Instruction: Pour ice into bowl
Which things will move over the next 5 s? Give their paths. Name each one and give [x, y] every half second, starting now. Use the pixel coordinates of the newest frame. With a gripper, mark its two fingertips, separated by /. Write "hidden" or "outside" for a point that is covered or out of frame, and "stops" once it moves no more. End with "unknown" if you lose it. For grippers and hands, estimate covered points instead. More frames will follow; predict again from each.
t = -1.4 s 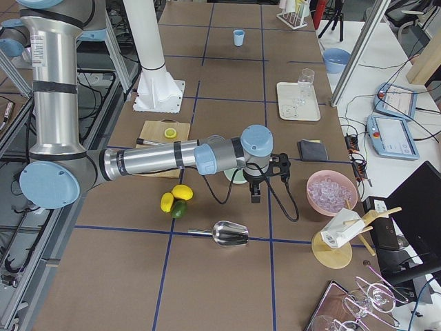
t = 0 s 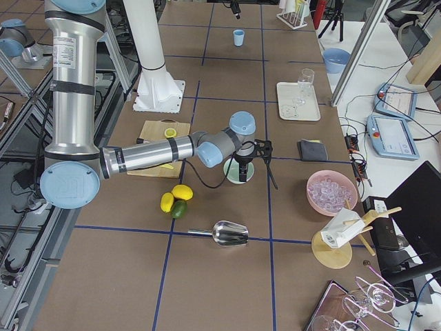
light green bowl: [238, 170] [238, 170] [238, 170] [235, 168] [241, 150] [246, 127] [250, 95] [246, 84] [241, 76] [239, 72] [239, 71]
robot's left gripper: [240, 13]/[239, 19] [240, 14]/[239, 20] [239, 14]/[238, 19] [238, 14]/[237, 20] [237, 18]/[235, 23] [232, 21]/[231, 28] [231, 25]/[231, 31] [230, 28]/[230, 34] [234, 29]/[234, 36] [237, 33]/[237, 40] [238, 35]/[238, 42]
robot's right gripper: [245, 161]/[244, 179] [242, 170]/[241, 188] [237, 174]/[236, 190] [234, 180]/[234, 183] [235, 166]/[235, 167] [246, 135]/[245, 136] [246, 104]/[246, 105] [240, 87]/[240, 88] [235, 82]/[234, 83] [234, 79]/[234, 80] [233, 77]/[233, 77]

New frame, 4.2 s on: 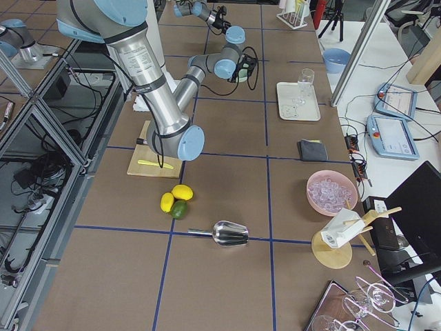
robot's left gripper: [235, 30]/[236, 37] [238, 34]/[238, 41] [238, 35]/[238, 42] [238, 35]/[238, 42] [239, 37]/[238, 44] [240, 36]/[240, 43] [241, 35]/[241, 42] [242, 36]/[242, 41] [245, 33]/[244, 38] [247, 28]/[246, 35] [250, 30]/[248, 37]
robot's right gripper: [234, 81]/[234, 82] [234, 78]/[233, 79] [233, 77]/[233, 78] [234, 77]/[234, 77] [234, 77]/[233, 77] [232, 76]/[232, 77] [232, 78]/[231, 79] [233, 76]/[231, 79] [235, 68]/[230, 79] [236, 71]/[231, 83] [240, 80]/[235, 93]

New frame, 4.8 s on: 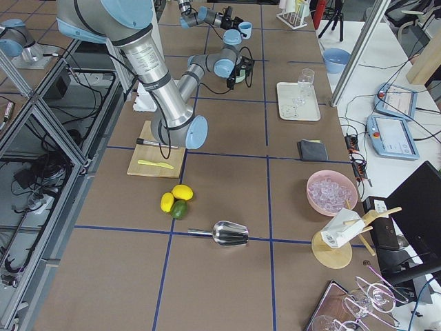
light blue cup: [245, 30] [246, 34] [246, 37] hidden hidden hidden hidden hidden hidden [242, 46] [242, 46]
robot's left gripper: [248, 28]/[247, 36] [251, 31]/[249, 39] [249, 34]/[247, 44] [243, 43]/[240, 53] [242, 46]/[239, 57] [243, 44]/[240, 54] [244, 44]/[240, 53] [244, 45]/[241, 52] stops
robot's right gripper: [237, 76]/[232, 88] [242, 85]/[237, 98] [242, 91]/[238, 104] stops

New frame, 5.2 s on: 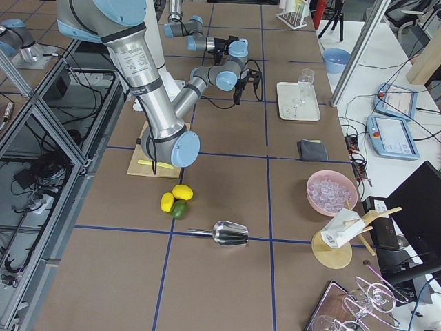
light blue cup: [242, 46] hidden hidden hidden [238, 37] [237, 31] [239, 32] [240, 34] [241, 36] stops
robot's left gripper: [245, 44]/[242, 50] [244, 44]/[241, 53] [243, 44]/[241, 55] [243, 43]/[242, 54] [242, 34]/[241, 44] [241, 28]/[239, 36] [242, 29]/[241, 36] [243, 32]/[243, 37] [244, 35]/[244, 40] stops
robot's right gripper: [242, 90]/[238, 104] [241, 90]/[238, 104] [241, 90]/[237, 104] [241, 90]/[237, 103] [240, 89]/[236, 102] [238, 87]/[234, 100] [236, 84]/[233, 97] [234, 82]/[230, 94] [234, 77]/[230, 89] stops

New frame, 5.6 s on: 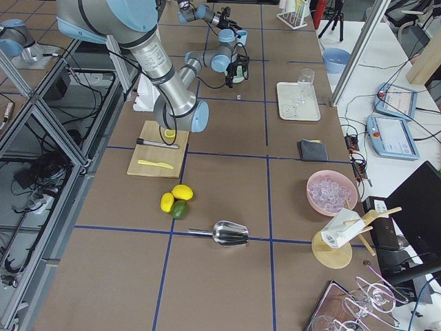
light green bowl: [236, 74] [236, 74] [236, 74] [236, 73] [236, 68] [236, 64] [235, 62] [235, 73] [238, 92] [236, 118] [235, 146]
robot's left gripper: [242, 30]/[241, 37] [244, 26]/[244, 33] [246, 24]/[245, 32] [247, 22]/[247, 30] [250, 18]/[249, 26] [256, 9]/[254, 18] outside/[254, 8] outside/[251, 6] outside/[250, 7] outside/[252, 3] outside
robot's right gripper: [235, 76]/[231, 87] [234, 76]/[230, 88] [234, 75]/[230, 85] [234, 77]/[230, 86] [232, 81]/[231, 83] [233, 74]/[233, 75] [233, 68]/[233, 69] [234, 79]/[234, 79] [237, 100]/[237, 101] [237, 134]/[237, 135] [235, 171]/[235, 172]

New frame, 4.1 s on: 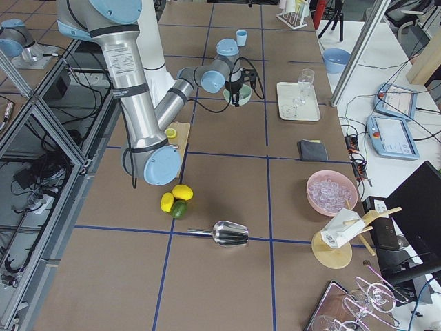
light green bowl: [238, 94] [236, 121] [235, 149] [233, 177] hidden hidden hidden hidden hidden hidden hidden
robot's left gripper: outside/[250, 7] outside/[252, 2] outside outside outside outside outside outside stops
robot's right gripper: [237, 104]/[237, 104] [236, 138]/[236, 139] [235, 174]/[235, 175] [231, 189]/[231, 190] [235, 187]/[234, 201] [236, 196]/[238, 216] [235, 201]/[237, 224] [233, 203]/[233, 228] [233, 204]/[233, 229] [235, 209]/[237, 235] [235, 218]/[236, 243]

